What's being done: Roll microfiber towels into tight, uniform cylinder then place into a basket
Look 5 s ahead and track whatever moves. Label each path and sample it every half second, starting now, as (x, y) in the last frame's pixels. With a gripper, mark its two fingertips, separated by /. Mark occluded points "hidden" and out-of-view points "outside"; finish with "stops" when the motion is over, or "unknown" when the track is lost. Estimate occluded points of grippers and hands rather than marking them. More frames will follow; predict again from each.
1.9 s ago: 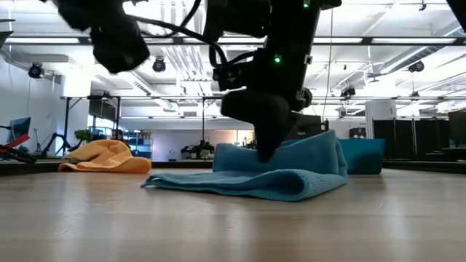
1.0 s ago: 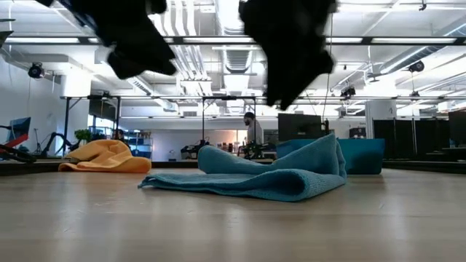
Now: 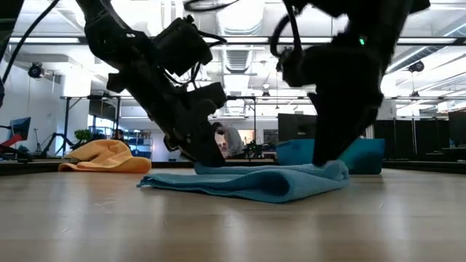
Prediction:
blue microfiber towel: (255, 182) (253, 181) (252, 181) (251, 180) (251, 180) (251, 180) (251, 180) (242, 180) (237, 180) (237, 181) (242, 180)
robot's left gripper: (221, 172)/(224, 172) (217, 134)/(218, 130) (207, 132)/(206, 124) (205, 118)/(203, 106) (215, 120)/(215, 110) (209, 123)/(209, 116) (207, 150)/(208, 146) (188, 187)/(186, 185) (180, 188)/(177, 186) stops
robot's right gripper: (317, 167)/(323, 168) (320, 165)/(326, 168) (280, 108)/(290, 116) (249, 93)/(262, 103) (249, 119)/(262, 123) (236, 94)/(248, 107) (254, 127)/(264, 130) (216, 174)/(232, 168) (220, 179)/(237, 171) (204, 175)/(221, 168) (220, 179)/(227, 170)

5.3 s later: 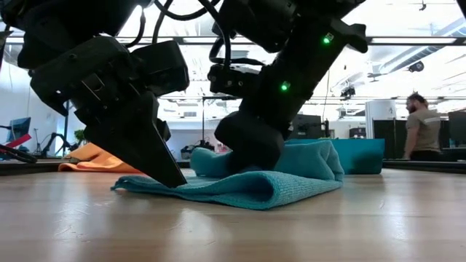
blue microfiber towel: (246, 179) (249, 178) (250, 180) (253, 178) (254, 179) (255, 180) (256, 181) stops
robot's left gripper: (181, 186)/(178, 184) (185, 182)/(183, 178) (185, 182)/(183, 179) (187, 180)/(185, 177) (185, 182)/(183, 178) (185, 182)/(183, 178) (184, 182)/(182, 178) (183, 178)/(180, 173) (175, 185)/(172, 182) stops
robot's right gripper: (231, 171)/(233, 169) (239, 151)/(239, 151) (241, 180)/(243, 176) (219, 165)/(232, 155) (226, 173)/(237, 166) (250, 162)/(250, 162) (231, 180)/(237, 175) (229, 161)/(241, 155) (275, 118)/(279, 116) (357, 130)/(350, 120) (331, 170)/(330, 155)

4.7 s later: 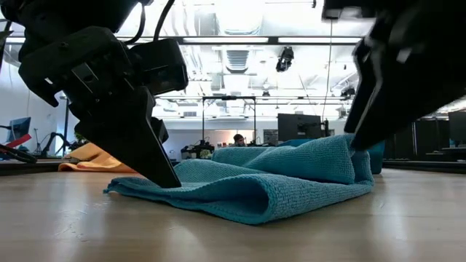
blue microfiber towel: (258, 181) (261, 183) (263, 185) (264, 188) (267, 189) (267, 189) (266, 190) (264, 191) (261, 193) (256, 194) (253, 194)
robot's left gripper: (175, 185)/(172, 182) (176, 185)/(173, 181) (177, 184)/(174, 181) (183, 178)/(181, 174) (183, 179)/(181, 174) (182, 179)/(180, 175) (181, 181)/(179, 176) (184, 179)/(182, 175) (191, 171)/(190, 166) (177, 168)/(176, 164) (169, 185)/(168, 183)
robot's right gripper: (354, 149)/(347, 134) (340, 177)/(342, 165) (368, 167)/(367, 166) (377, 186)/(372, 175) (345, 121)/(354, 124) (324, 164)/(341, 174) (315, 176)/(328, 185) (316, 171)/(318, 172) (332, 173)/(332, 173) (305, 180)/(307, 176) (287, 164)/(290, 159)

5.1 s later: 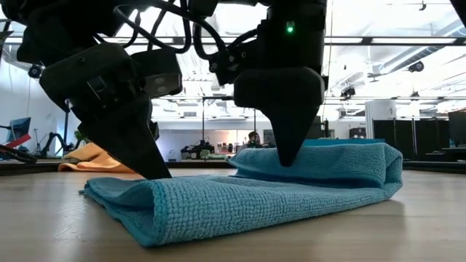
blue microfiber towel: (253, 194) (253, 193) (250, 192) (240, 193) (231, 192) (222, 190) (218, 189) (220, 190) (220, 190) (215, 189) (219, 192)
robot's left gripper: (169, 185)/(168, 183) (171, 182)/(171, 180) (189, 155)/(191, 152) (233, 152)/(234, 151) (237, 173)/(237, 173) (245, 162)/(245, 162) (205, 154)/(205, 154) (255, 176)/(255, 176) (262, 164)/(262, 164) (265, 164)/(265, 164) (263, 168)/(263, 168)
robot's right gripper: (288, 165)/(291, 159) (294, 183)/(294, 183) (291, 182)/(291, 181) (285, 179)/(286, 179) (281, 177)/(281, 177) (278, 175)/(278, 175) (282, 174)/(282, 173) (289, 177)/(289, 176) (289, 176)/(289, 176) (279, 155)/(282, 149) (336, 113)/(326, 111)

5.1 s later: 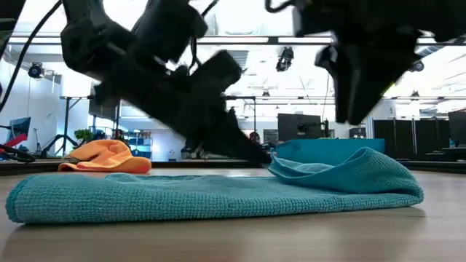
blue microfiber towel: (220, 192) (220, 193) (210, 192) (213, 193) (211, 196) (205, 195) (197, 197) (197, 196) (197, 196) (197, 195) (193, 195)
robot's left gripper: (266, 158)/(266, 158) (299, 163)/(299, 163) (287, 193)/(287, 193) (285, 199)/(285, 199) (285, 200)/(285, 200) (285, 191)/(285, 191) (269, 178)/(269, 178) (233, 163)/(233, 163) (254, 185)/(254, 185) (257, 193)/(257, 193) (253, 192)/(253, 192)
robot's right gripper: (354, 125)/(342, 123) (365, 196)/(347, 189) (323, 182)/(311, 178) (322, 159)/(310, 157) (331, 188)/(321, 185) (304, 161)/(297, 162) (338, 182)/(328, 180) (331, 197)/(321, 194) (320, 193)/(312, 191) (290, 159)/(284, 161) (270, 169)/(266, 169)

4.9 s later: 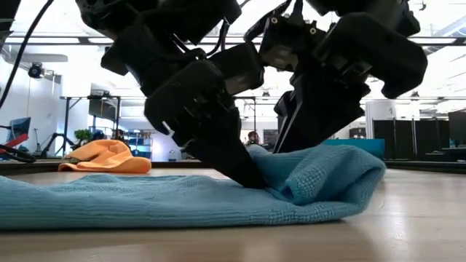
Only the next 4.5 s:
blue microfiber towel: (197, 196) (177, 192) (166, 192) (163, 191) (160, 191) (156, 190) (153, 189) (152, 189) (136, 193) (136, 196)
robot's left gripper: (256, 191)/(256, 191) (247, 180)/(247, 181) (218, 173)/(214, 175) (193, 148)/(184, 148) (219, 156)/(221, 157) (203, 181)/(204, 186) (204, 183)/(204, 187) (204, 183)/(204, 188) (204, 184)/(203, 189) (194, 161)/(191, 165)
robot's right gripper: (275, 169)/(271, 169) (247, 153)/(245, 155) (232, 159)/(232, 160) (232, 182)/(231, 181) (227, 182)/(227, 181) (218, 163)/(218, 164) (307, 166)/(302, 166) (281, 171)/(276, 171) (225, 174)/(222, 175) (224, 210)/(220, 208)

